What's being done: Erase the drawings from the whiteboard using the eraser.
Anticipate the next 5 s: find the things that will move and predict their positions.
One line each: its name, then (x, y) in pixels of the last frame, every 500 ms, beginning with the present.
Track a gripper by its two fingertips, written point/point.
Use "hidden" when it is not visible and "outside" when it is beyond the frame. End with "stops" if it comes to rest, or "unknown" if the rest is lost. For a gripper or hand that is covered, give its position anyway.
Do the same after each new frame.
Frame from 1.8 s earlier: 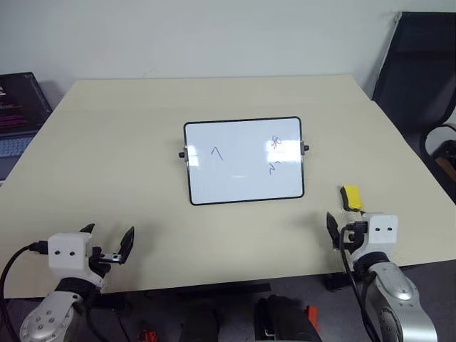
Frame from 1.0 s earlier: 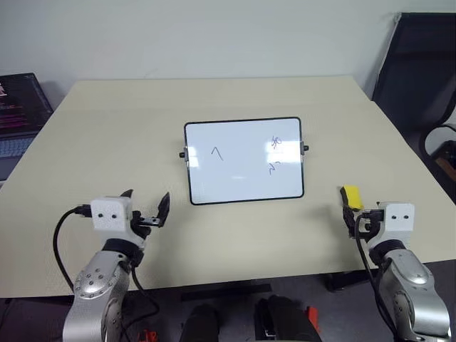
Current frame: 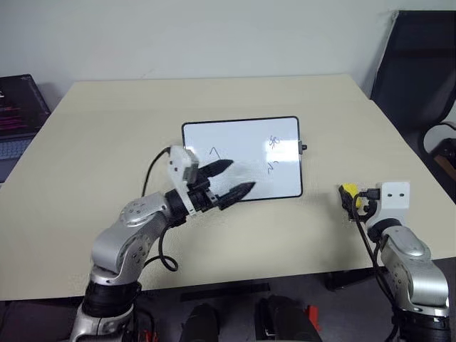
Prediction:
left gripper: (233, 161)/(255, 182) (256, 179)/(269, 209) (265, 186)/(275, 218) (266, 184)/(277, 216) (266, 184)/(278, 216) stops
right gripper: (341, 194)/(373, 191) (335, 193)/(368, 191) (332, 192)/(365, 191) (333, 192)/(365, 190) (333, 191)/(366, 190) (335, 191)/(366, 191) (337, 190)/(368, 193) (338, 189)/(368, 196) (338, 188)/(367, 197) (334, 172)/(365, 176) (335, 161)/(361, 159)

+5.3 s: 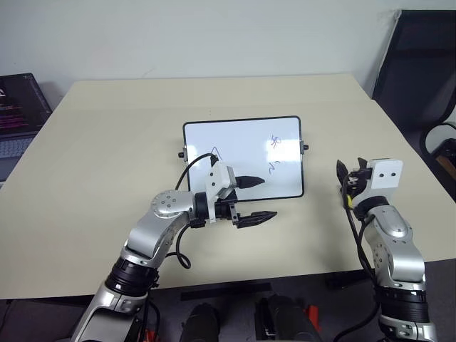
yellow and black eraser: (351, 198) (351, 198) (351, 198) (351, 198) (351, 198) (354, 197) (347, 187) (317, 166) (288, 152) (282, 142) (284, 151)
left gripper: (264, 180)/(277, 212) (265, 181)/(277, 213) (265, 182)/(278, 213) (265, 182)/(277, 213) (265, 182)/(277, 213) (264, 180)/(276, 212) (259, 179)/(273, 209) (239, 174)/(261, 197) (240, 169)/(263, 190) (242, 166)/(265, 187) (241, 165)/(265, 186)
right gripper: (338, 160)/(358, 157) (339, 170)/(360, 165) (337, 181)/(362, 182) (336, 187)/(366, 190) (337, 190)/(366, 193) (345, 196)/(363, 194) (336, 182)/(355, 181) (305, 159)/(326, 161) (276, 149)/(296, 148) (273, 144)/(290, 139) (274, 153)/(292, 147)

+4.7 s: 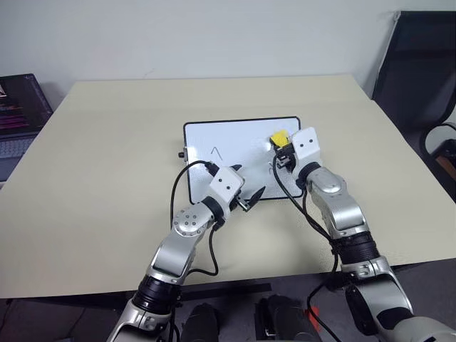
yellow and black eraser: (283, 143) (284, 156) (282, 151) (286, 153) (300, 175) (296, 185) (290, 180) (283, 175) (282, 175) (283, 167) (288, 172)
left gripper: (242, 165)/(265, 187) (241, 165)/(264, 186) (241, 165)/(264, 186) (241, 164)/(265, 185) (240, 169)/(263, 190) (235, 167)/(258, 188) (235, 167)/(257, 188) (234, 166)/(257, 188) stops
right gripper: (273, 145)/(291, 140) (275, 159)/(292, 152) (273, 154)/(290, 148) (275, 154)/(293, 148) (284, 170)/(305, 167) (280, 181)/(299, 177) (276, 178)/(293, 172) (273, 175)/(288, 167) (273, 177)/(287, 168) (274, 169)/(290, 160) (279, 174)/(294, 165)

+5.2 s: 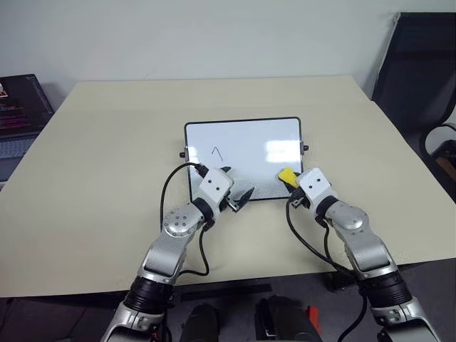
yellow and black eraser: (291, 180) (293, 168) (290, 163) (271, 152) (231, 152) (223, 150) (224, 157) (241, 159) (221, 143) (227, 152) (233, 160)
left gripper: (231, 167)/(254, 187) (231, 166)/(254, 187) (219, 168)/(243, 187) (197, 165)/(223, 181) (194, 168)/(221, 184) (187, 168)/(215, 183) (187, 169)/(215, 184) (190, 167)/(218, 182) (191, 166)/(219, 182) (194, 165)/(221, 181) (196, 164)/(224, 180)
right gripper: (283, 182)/(298, 173) (280, 165)/(299, 161) (276, 158)/(295, 155) (258, 148)/(276, 145) (217, 150)/(234, 143) (215, 153)/(228, 143) (217, 161)/(230, 150) (233, 163)/(246, 152) (213, 146)/(226, 136) (220, 156)/(232, 145) (226, 165)/(238, 154)

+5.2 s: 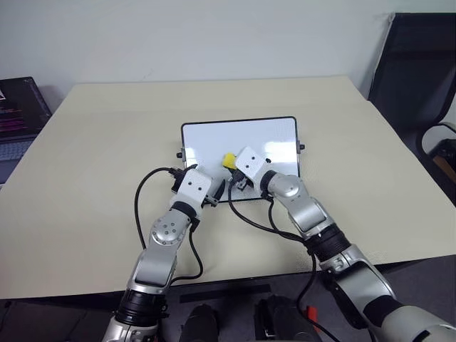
yellow and black eraser: (235, 164) (247, 159) (272, 156) (318, 171) (346, 187) (348, 191) (346, 192) (343, 192) stops
left gripper: (197, 164)/(224, 180) (196, 164)/(223, 180) (208, 158)/(235, 176) (249, 161)/(272, 186) (268, 176)/(285, 205) (265, 183)/(279, 213) (263, 184)/(277, 213) (260, 184)/(275, 213) (247, 183)/(265, 210) (202, 187)/(227, 205) (156, 191)/(190, 201)
right gripper: (229, 169)/(241, 158) (236, 160)/(252, 152) (260, 157)/(276, 149) (309, 173)/(325, 166) (335, 185)/(354, 182) (337, 187)/(356, 186) (334, 187)/(356, 186) (328, 187)/(357, 185) (328, 184)/(361, 182) (333, 194)/(368, 192) (337, 203)/(375, 203)

